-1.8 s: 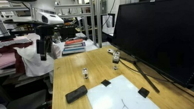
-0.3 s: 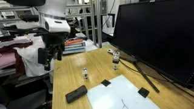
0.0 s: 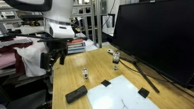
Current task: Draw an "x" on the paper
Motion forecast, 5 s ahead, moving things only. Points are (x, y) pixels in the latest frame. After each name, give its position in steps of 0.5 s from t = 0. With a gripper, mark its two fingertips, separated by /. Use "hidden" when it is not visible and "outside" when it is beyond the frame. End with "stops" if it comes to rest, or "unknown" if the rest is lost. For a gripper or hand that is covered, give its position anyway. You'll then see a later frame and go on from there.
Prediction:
gripper: (50, 74)/(61, 64) (50, 74)/(61, 64) (59, 78)/(71, 67) (83, 90)/(94, 80) (89, 92)/(99, 82) (89, 92)/(99, 83) (96, 107)/(104, 95) outside/(115, 102) outside/(115, 102) outside/(115, 104) outside

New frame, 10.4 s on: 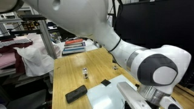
black and white marker: hidden hidden hidden hidden (117, 103) (120, 100) (127, 99) (130, 100) (133, 97) (130, 101) (127, 101)
gripper: outside outside outside outside/(118, 107) (116, 106)/(113, 104) (124, 100)/(120, 98) (130, 102)/(126, 100) (132, 102)/(128, 100) (134, 100)/(131, 98) (132, 103)/(128, 101) (129, 103)/(126, 101)

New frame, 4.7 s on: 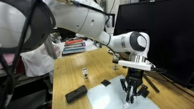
black and white marker: (129, 101) (127, 101) (125, 104) (125, 105) (125, 107) (124, 108) (126, 108) (128, 108) hidden hidden hidden
gripper: (131, 103)/(127, 101) (128, 103)/(125, 101) (127, 105)/(123, 104) (128, 107)/(124, 105) (127, 108)/(124, 107) outside outside outside outside stops

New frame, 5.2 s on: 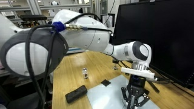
black and white marker: hidden (128, 108) (126, 108) (126, 108) (135, 104) (128, 98) (121, 102) (115, 105) (111, 104) (106, 102) (102, 102)
gripper: outside outside outside outside (137, 105)/(134, 104) (130, 97)/(127, 96) (122, 103)/(119, 102) (117, 107)/(113, 106) (113, 105)/(109, 105) (107, 103)/(104, 102) (104, 101)/(100, 101)

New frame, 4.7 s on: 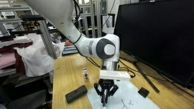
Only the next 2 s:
gripper: (105, 102)/(102, 102) (106, 101)/(99, 101) (108, 100)/(96, 100) stops

